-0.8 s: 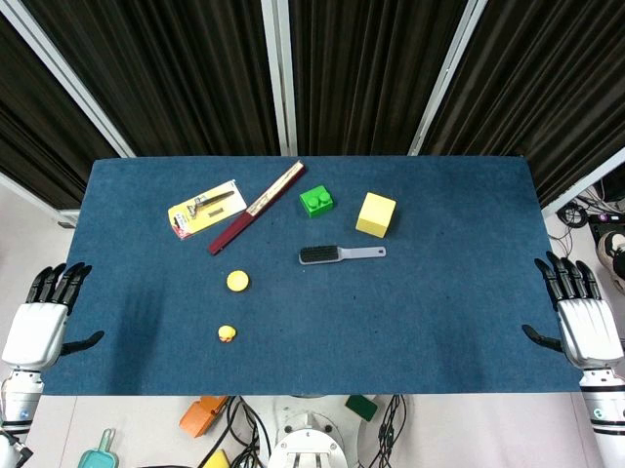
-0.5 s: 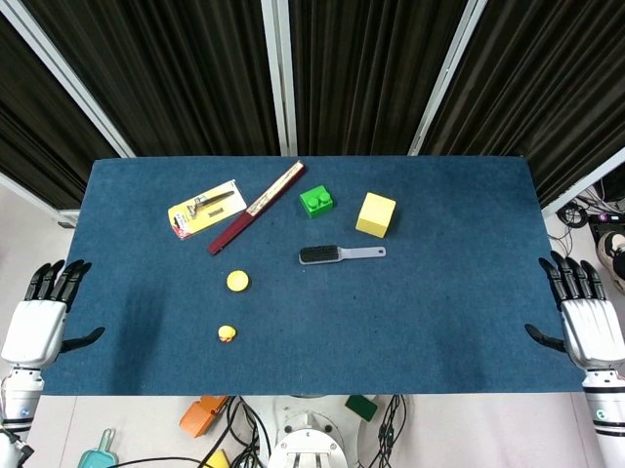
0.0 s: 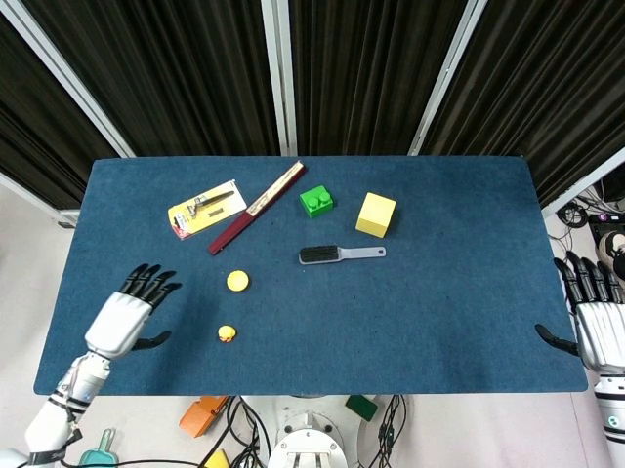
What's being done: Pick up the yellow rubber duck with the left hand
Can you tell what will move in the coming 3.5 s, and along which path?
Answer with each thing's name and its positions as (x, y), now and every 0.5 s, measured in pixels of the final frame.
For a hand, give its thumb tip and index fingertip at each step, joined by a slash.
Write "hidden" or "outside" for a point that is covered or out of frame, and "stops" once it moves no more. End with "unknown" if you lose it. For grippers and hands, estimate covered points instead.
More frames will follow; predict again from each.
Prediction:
yellow rubber duck: (227, 333) (227, 333) (227, 334) (227, 324) (230, 296) (236, 279) stops
left robot hand: (170, 333)/(181, 285) (200, 339)/(214, 305) (219, 341)/(232, 320) (220, 331)/(229, 314) (225, 304)/(231, 286) (232, 286)/(237, 268) stops

